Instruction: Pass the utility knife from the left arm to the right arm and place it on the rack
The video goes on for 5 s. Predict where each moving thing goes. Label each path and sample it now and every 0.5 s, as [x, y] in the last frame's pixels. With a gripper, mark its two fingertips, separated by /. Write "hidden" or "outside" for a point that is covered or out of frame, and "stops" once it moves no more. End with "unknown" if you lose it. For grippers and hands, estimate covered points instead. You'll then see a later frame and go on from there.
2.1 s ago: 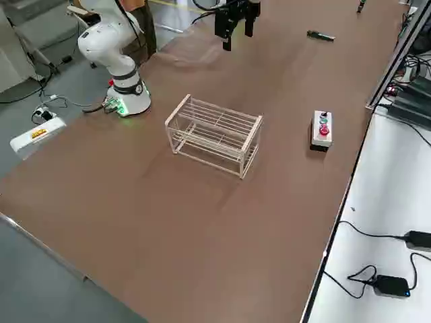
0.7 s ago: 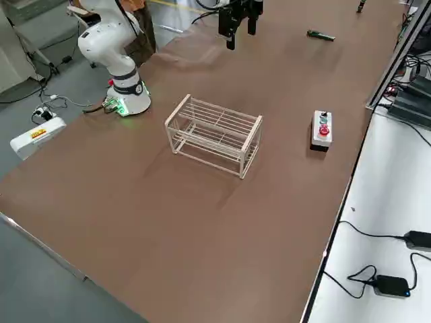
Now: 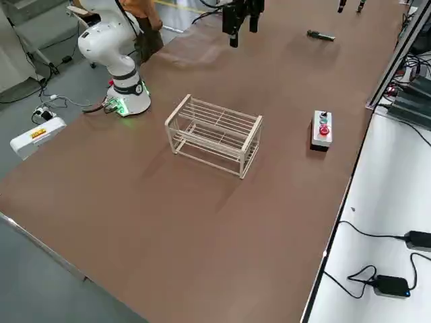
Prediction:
left gripper: [234, 46]/[254, 32] [236, 45]/[255, 31] [238, 44]/[256, 29] [239, 44]/[257, 29] [239, 44]/[257, 28] [247, 35]/[260, 23] [255, 25]/[263, 17] [263, 16]/[265, 11] outside outside outside
right gripper: [339, 12]/[342, 6] [333, 23]/[336, 17] [327, 35]/[330, 28] [325, 39]/[327, 33] [326, 38]/[327, 34] outside outside outside outside outside outside

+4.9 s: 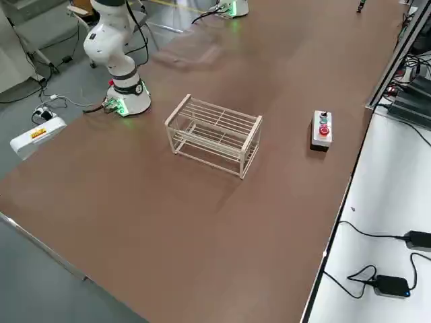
green utility knife: hidden hidden hidden hidden hidden hidden hidden hidden [272, 51] [242, 97] [233, 109]
left gripper: outside outside outside outside outside outside outside outside [265, 56]/[269, 48] [236, 98]/[240, 92] [226, 110]/[231, 104]

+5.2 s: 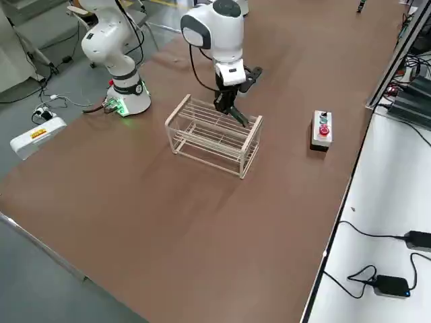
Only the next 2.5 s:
green utility knife: [231, 111] [230, 117] [229, 121] stops
left gripper: [224, 112]/[229, 106] [222, 117]/[228, 110] [221, 116]/[229, 106] [222, 107]/[234, 92] [221, 81]/[236, 65] [221, 50]/[238, 35]

